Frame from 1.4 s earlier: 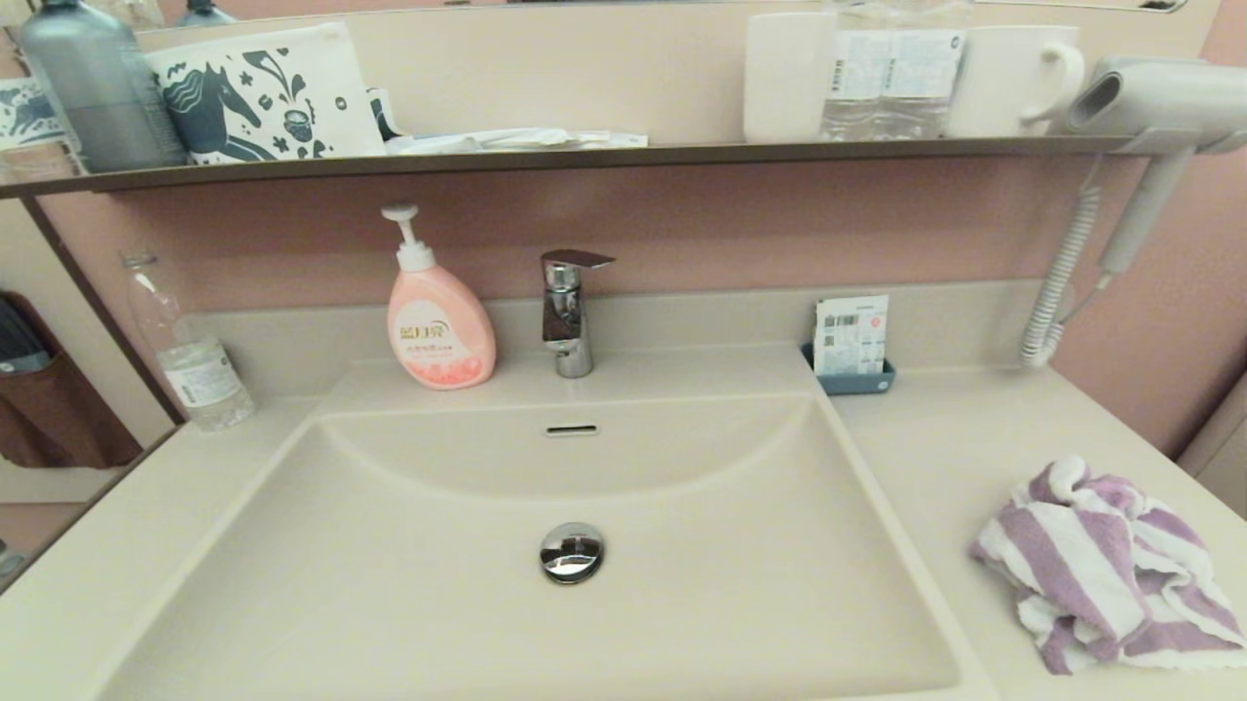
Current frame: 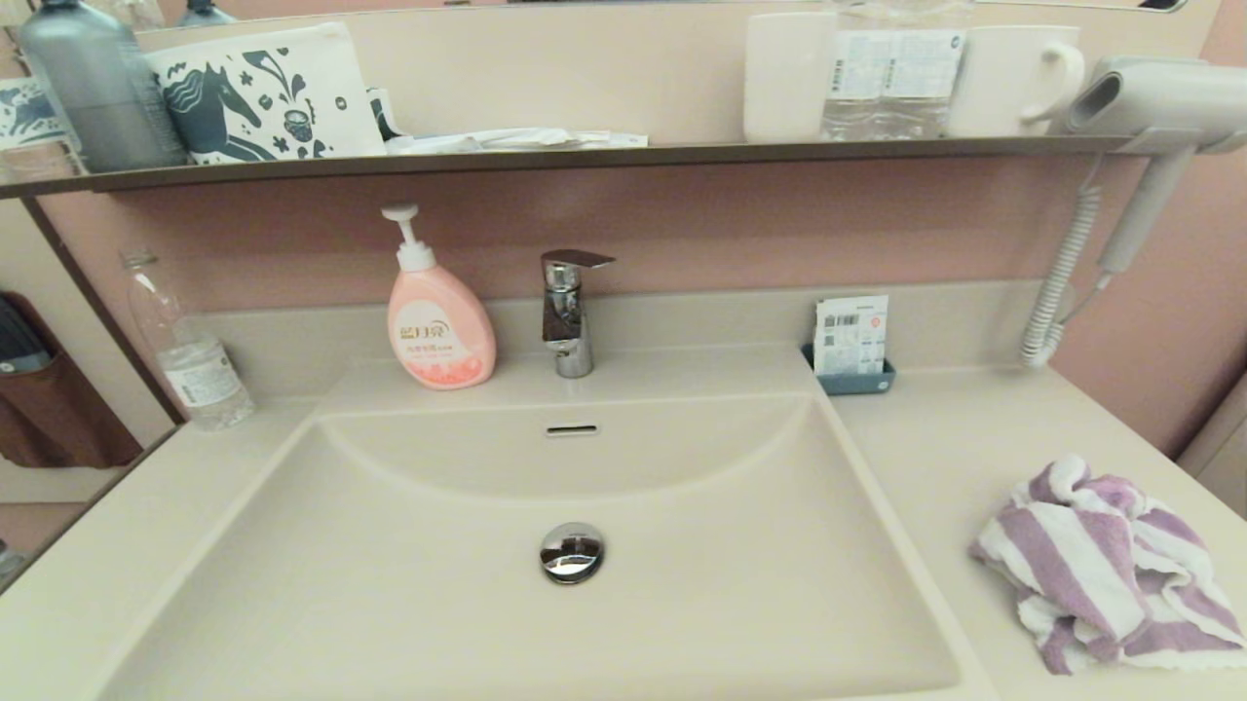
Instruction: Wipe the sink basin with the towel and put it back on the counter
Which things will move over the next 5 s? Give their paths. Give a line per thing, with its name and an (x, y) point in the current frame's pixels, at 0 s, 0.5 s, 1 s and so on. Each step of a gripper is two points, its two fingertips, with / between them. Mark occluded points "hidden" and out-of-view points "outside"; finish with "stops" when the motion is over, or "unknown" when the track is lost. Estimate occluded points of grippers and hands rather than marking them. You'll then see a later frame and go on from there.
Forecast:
robot's left gripper: outside outside outside (129, 465)/(131, 466) (348, 337)/(350, 337) (484, 323)/(485, 324) (555, 286)/(557, 286) (588, 287)/(589, 287) (604, 284)/(605, 284) (600, 271)/(601, 271) (598, 240)/(599, 240)

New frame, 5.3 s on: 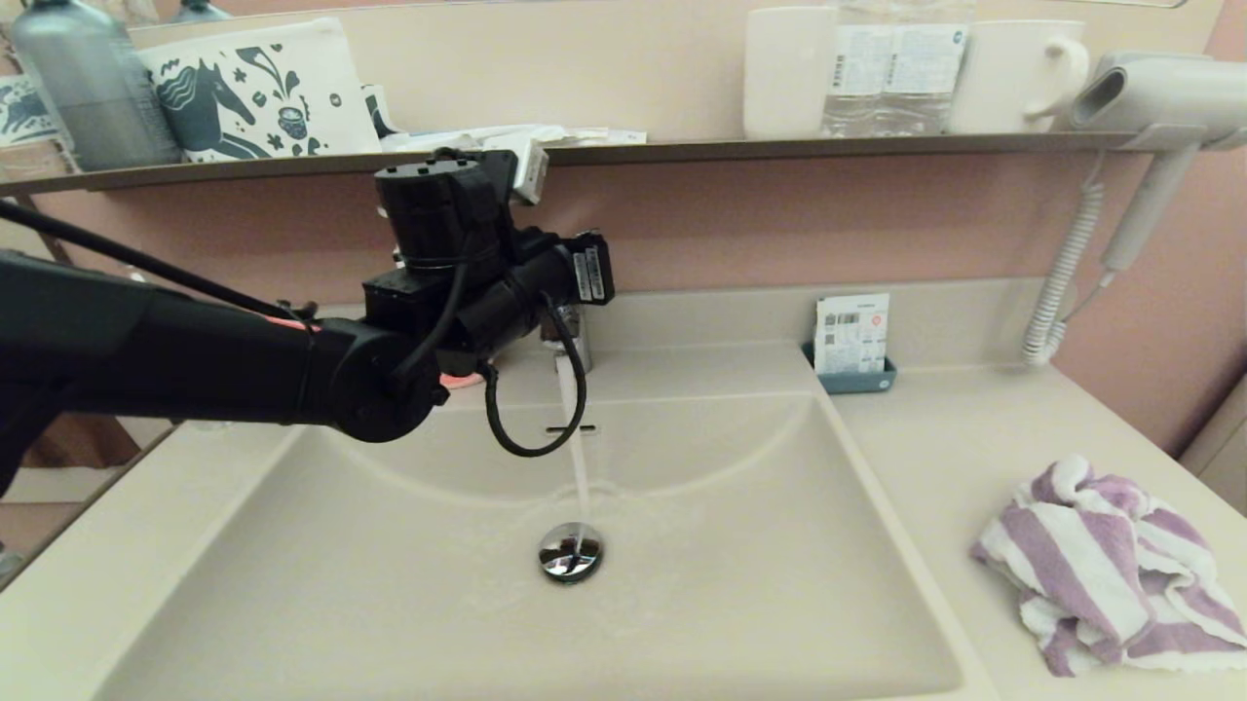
robot's left gripper: (596, 238)/(598, 238) (586, 289)/(587, 289) (556, 278)/(558, 279) (544, 255)/(546, 255) (541, 219)/(543, 219) (558, 204)/(560, 204) (591, 216)/(592, 216) (601, 249)/(603, 249) (601, 262)/(602, 262) (526, 287)/(528, 288) (310, 362)/(312, 362)

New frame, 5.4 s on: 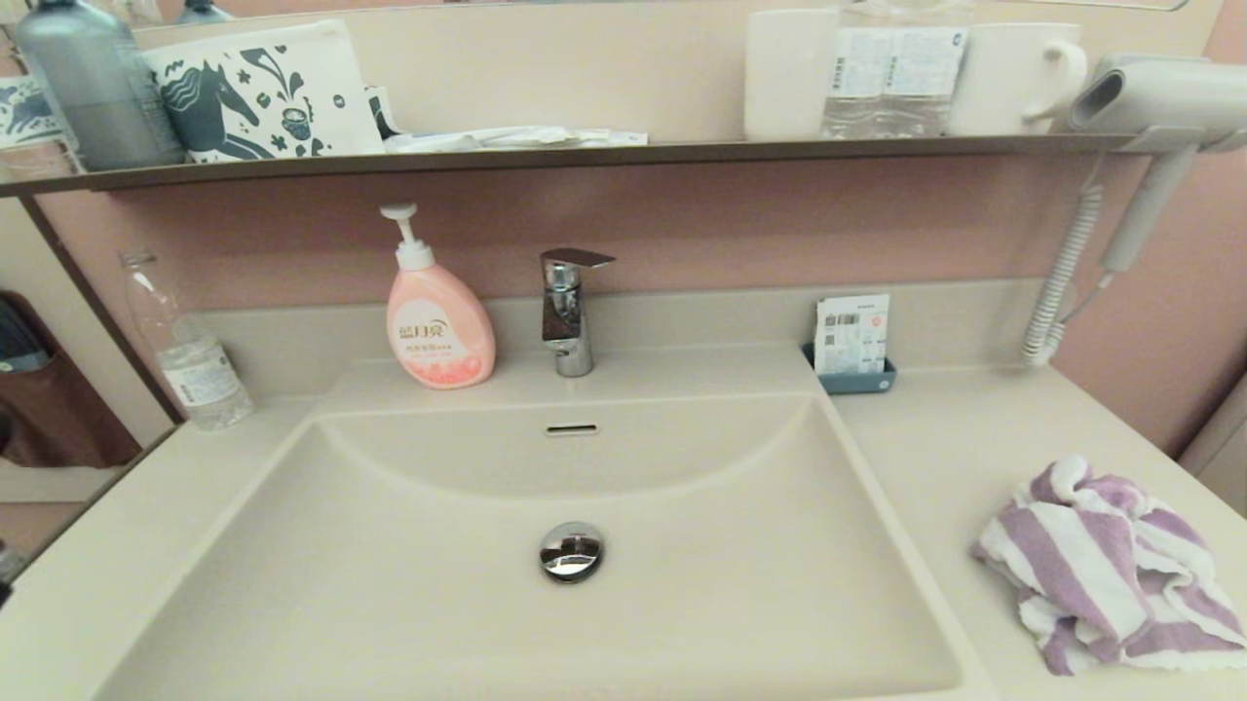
robot's right gripper: outside outside outside outside outside outside outside outside (1131, 491)/(1213, 498) (1064, 492)/(1186, 485) (1046, 514)/(1179, 501)

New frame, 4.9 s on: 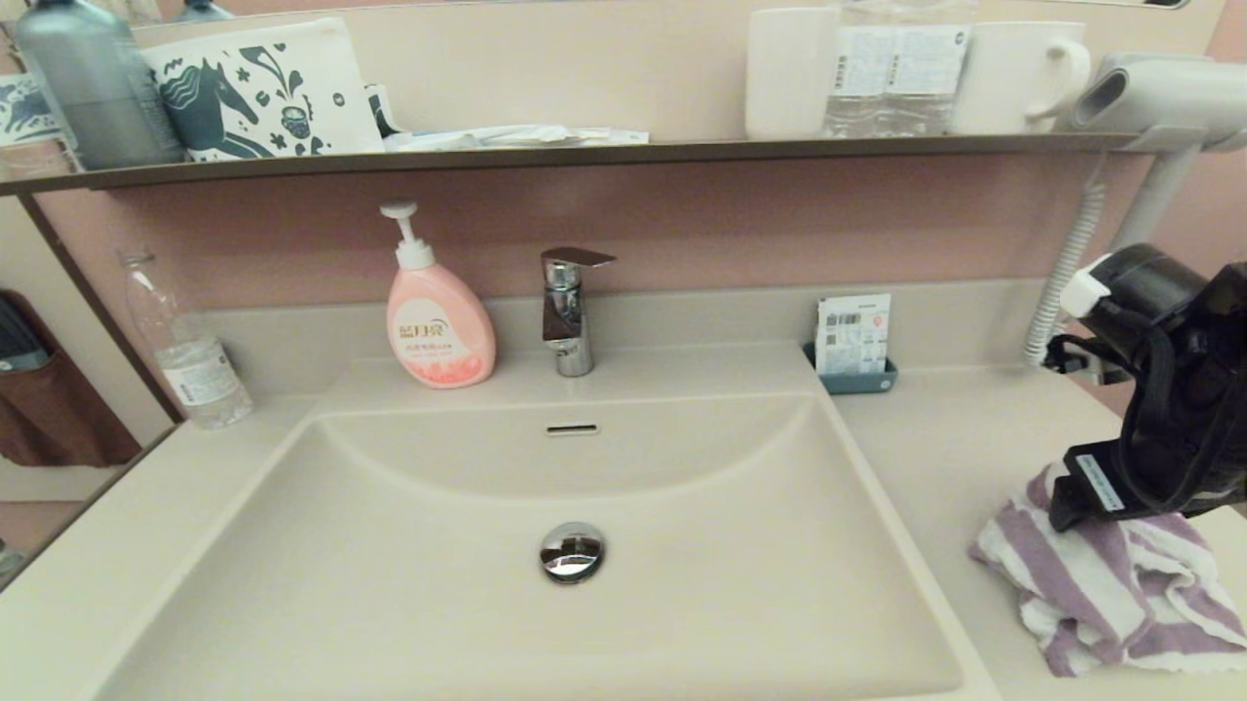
purple and white striped towel: (1105, 571) (1113, 573) (1115, 574) (1111, 573) (1112, 578) (1090, 558) (1033, 516) (960, 472) (849, 513) (763, 599) (708, 640)
robot's right gripper: (1044, 513)/(1176, 499) (1085, 524)/(1229, 513) (1046, 541)/(1172, 537) (1025, 569)/(1144, 572) (1054, 566)/(1117, 573) (1042, 527)/(1061, 533) (1034, 425)/(1049, 436) (1005, 340)/(1018, 352) (793, 435)/(812, 442) (754, 582)/(776, 584) (701, 653)/(722, 654)

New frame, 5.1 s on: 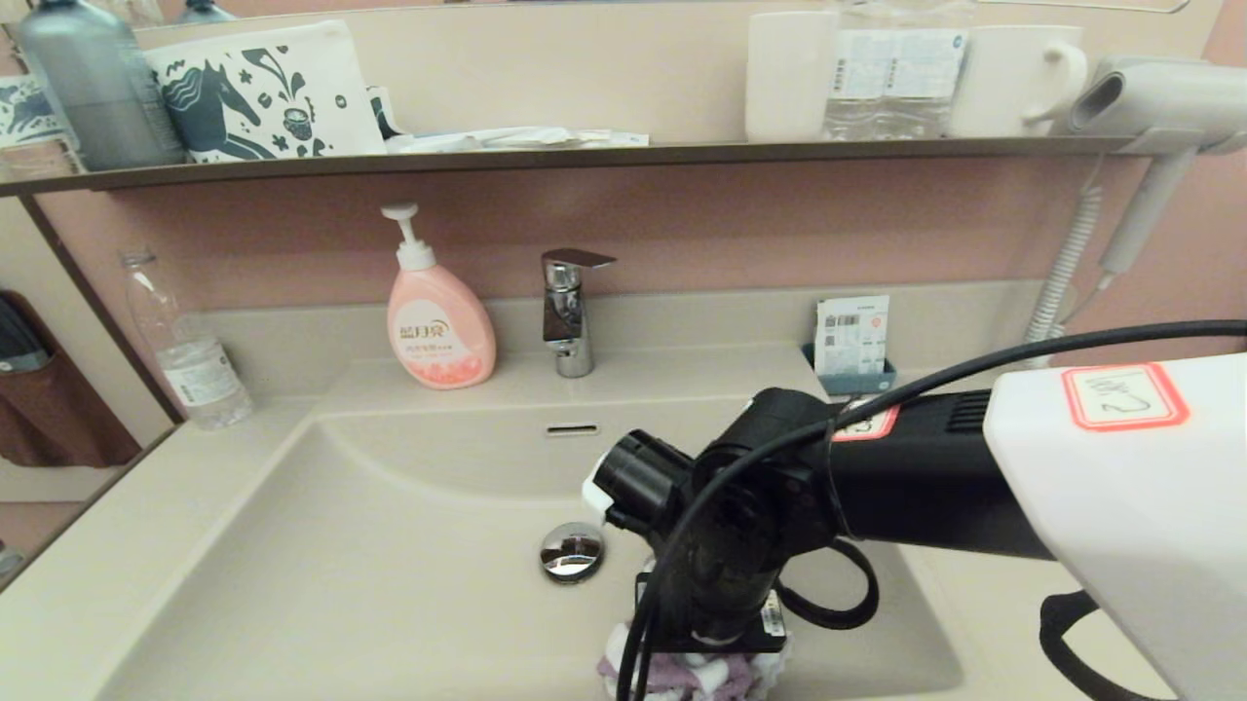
purple and white striped towel: (694, 650) (575, 647) (489, 631) (482, 586) (503, 548) (562, 528) (630, 542) (686, 603) (579, 650) (434, 659) (440, 587)
robot's right gripper: (676, 667)/(696, 667) (565, 672)/(585, 670) (488, 624)/(507, 623) (461, 552)/(478, 550) (516, 502)/(532, 500) (601, 479)/(616, 478) (700, 501)/(715, 500) (748, 614)/(766, 612) (618, 680)/(637, 677) (471, 693)/(490, 688) (489, 545)/(505, 544)

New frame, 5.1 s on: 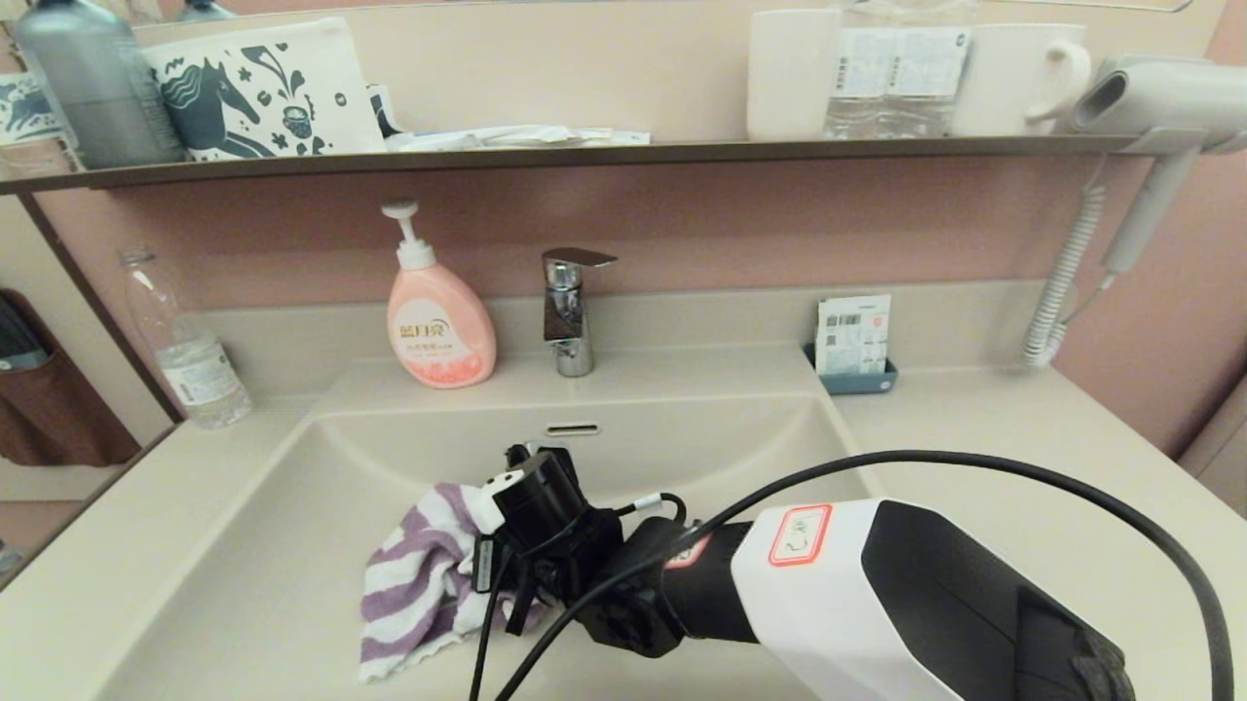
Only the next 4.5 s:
purple and white striped towel: (446, 574) (496, 538) (620, 552) (615, 584) (529, 616) (522, 627) (623, 595) (815, 566) (1033, 540) (1069, 591)
robot's right gripper: (499, 532)/(515, 531) (575, 512)/(590, 510) (702, 538)/(717, 535) (653, 606)/(669, 602) (545, 606)/(561, 603) (496, 574)/(513, 572) (586, 546)/(604, 545) (850, 397)/(864, 402) (1106, 389)/(1124, 398) (1066, 521)/(1086, 526)

